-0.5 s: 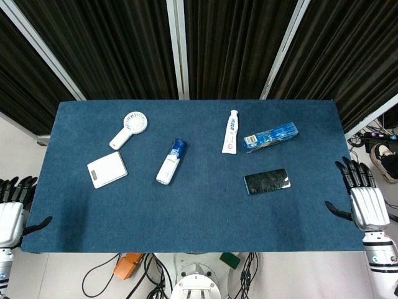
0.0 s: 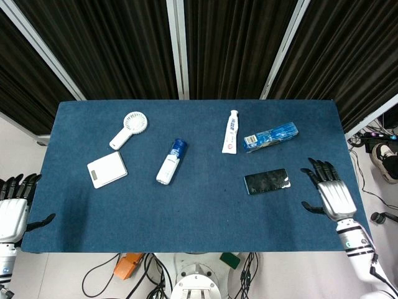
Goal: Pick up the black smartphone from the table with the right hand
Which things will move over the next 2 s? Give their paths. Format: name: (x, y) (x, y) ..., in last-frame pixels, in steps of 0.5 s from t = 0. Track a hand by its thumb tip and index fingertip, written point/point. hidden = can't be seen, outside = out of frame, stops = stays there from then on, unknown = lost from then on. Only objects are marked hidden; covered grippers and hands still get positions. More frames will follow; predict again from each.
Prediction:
right robot hand: (302, 203)/(302, 169) (275, 199)/(269, 172) (269, 194)/(264, 171) (270, 192)/(263, 171) (267, 193)/(259, 178)

